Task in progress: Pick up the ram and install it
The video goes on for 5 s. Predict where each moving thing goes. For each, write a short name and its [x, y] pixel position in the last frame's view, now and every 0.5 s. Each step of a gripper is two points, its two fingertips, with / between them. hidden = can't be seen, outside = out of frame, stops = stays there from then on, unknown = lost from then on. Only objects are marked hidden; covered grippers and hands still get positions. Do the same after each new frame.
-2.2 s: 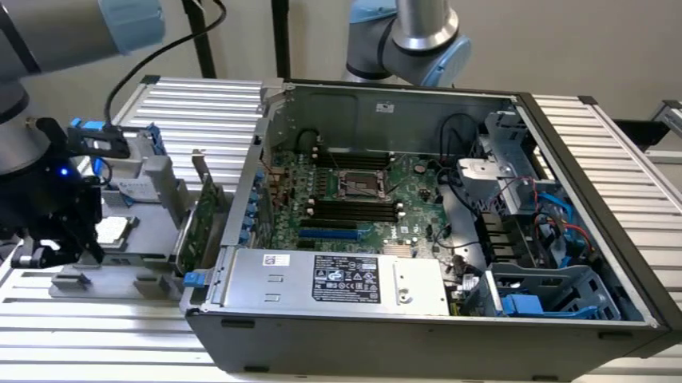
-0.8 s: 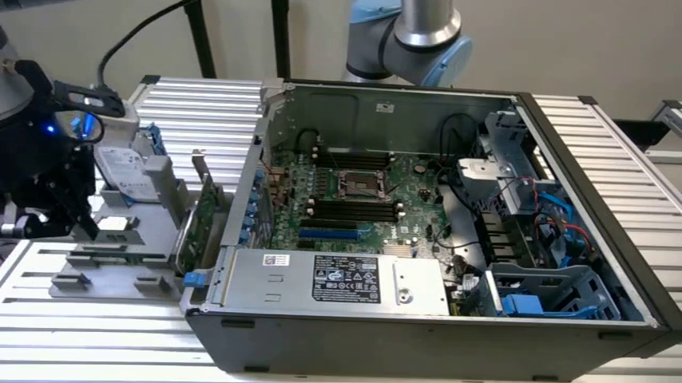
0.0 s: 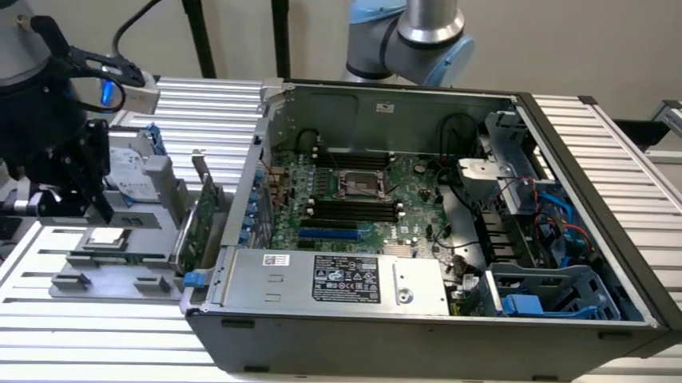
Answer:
green RAM stick: [100, 219] [111, 207] [125, 195] [145, 183] [174, 179] [199, 177] [222, 177] [243, 177] [264, 177] [285, 177] [313, 176]
gripper: [103, 216]/[103, 216] [116, 205]/[116, 205] [131, 193]/[131, 193] [150, 182]/[150, 182] [181, 176]/[181, 176] [208, 175]/[208, 175] [232, 175]/[232, 175] [255, 174]/[255, 174] [278, 174]/[278, 174] [301, 175]/[301, 175] [323, 177]/[323, 177]

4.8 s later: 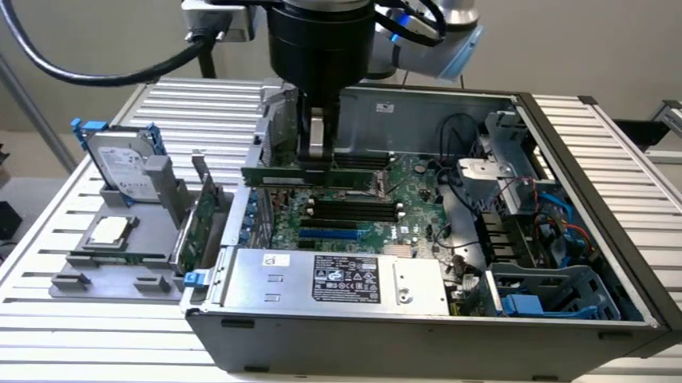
green RAM stick: [307, 178] [323, 175] [333, 170] [339, 165] [345, 161] [350, 158] [354, 158] [357, 159] stops
gripper: [314, 177]/[314, 177] [332, 175]/[332, 175] [340, 169]/[340, 169] [346, 164]/[346, 164] [351, 160]/[351, 160] [356, 156]/[356, 156] [364, 157]/[364, 157] stops

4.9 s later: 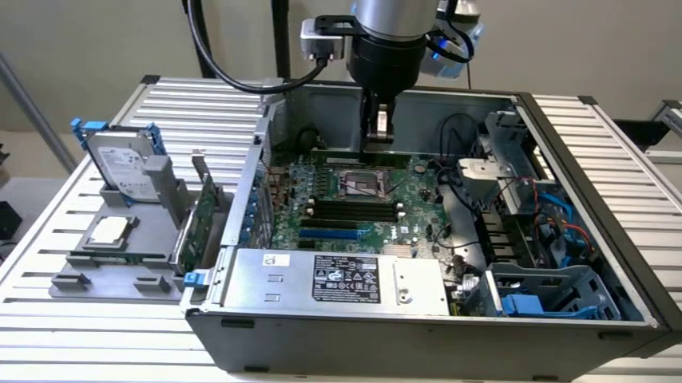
green RAM stick: [360, 160] [360, 160] [360, 161] [360, 164] [360, 167] [359, 170] [359, 173] [359, 176] [358, 181] [357, 185] [357, 188]
gripper: [366, 158]/[366, 158] [366, 158]/[366, 158] [366, 159]/[366, 159] [365, 164]/[365, 164] [364, 167]/[364, 167] [363, 170]/[363, 170] [363, 173]/[363, 173] [363, 177]/[363, 177] [362, 181]/[362, 181] [362, 185]/[362, 185] [361, 189]/[361, 189]

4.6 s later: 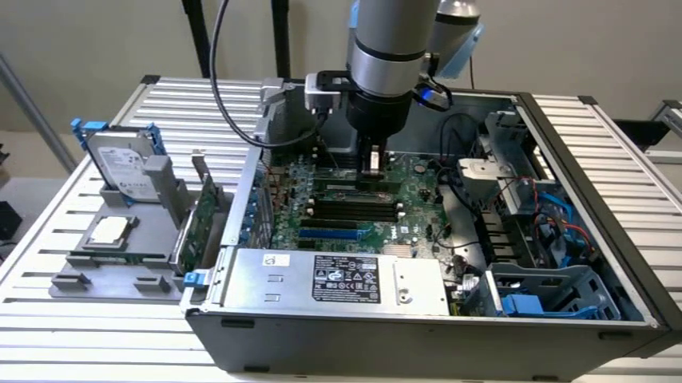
green RAM stick: [357, 186] [357, 189] [356, 192] [356, 195] [356, 198] [356, 200] [356, 201] stops
gripper: [361, 186]/[361, 186] [361, 190]/[361, 190] [360, 194]/[360, 194] [360, 197]/[360, 197] [360, 198]/[360, 198] [361, 199]/[361, 199] [362, 201]/[362, 201] stops

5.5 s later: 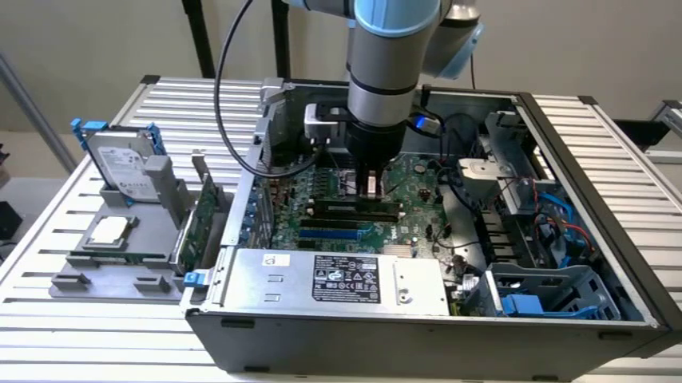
gripper: [361, 207]/[361, 207] [361, 207]/[361, 207] [361, 207]/[361, 207] [361, 207]/[361, 207] [361, 207]/[361, 207] [361, 206]/[361, 206] [360, 208]/[360, 208] [361, 184]/[362, 225] [361, 183]/[362, 224] [362, 175]/[363, 216] [361, 198]/[361, 198]

